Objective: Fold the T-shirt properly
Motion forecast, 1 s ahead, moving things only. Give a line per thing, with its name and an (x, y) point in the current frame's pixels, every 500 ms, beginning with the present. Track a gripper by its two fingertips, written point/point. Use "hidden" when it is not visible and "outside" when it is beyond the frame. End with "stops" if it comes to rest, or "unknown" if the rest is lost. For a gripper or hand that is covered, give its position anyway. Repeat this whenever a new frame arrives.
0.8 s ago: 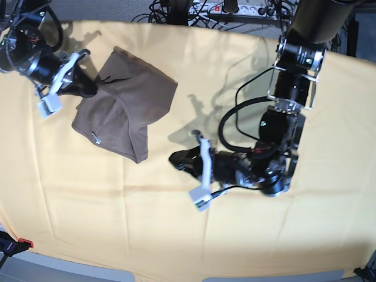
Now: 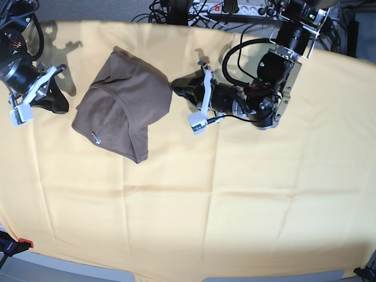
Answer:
robot's left gripper: (175, 90)/(175, 90) (177, 109)/(177, 108) (160, 105)/(159, 105)

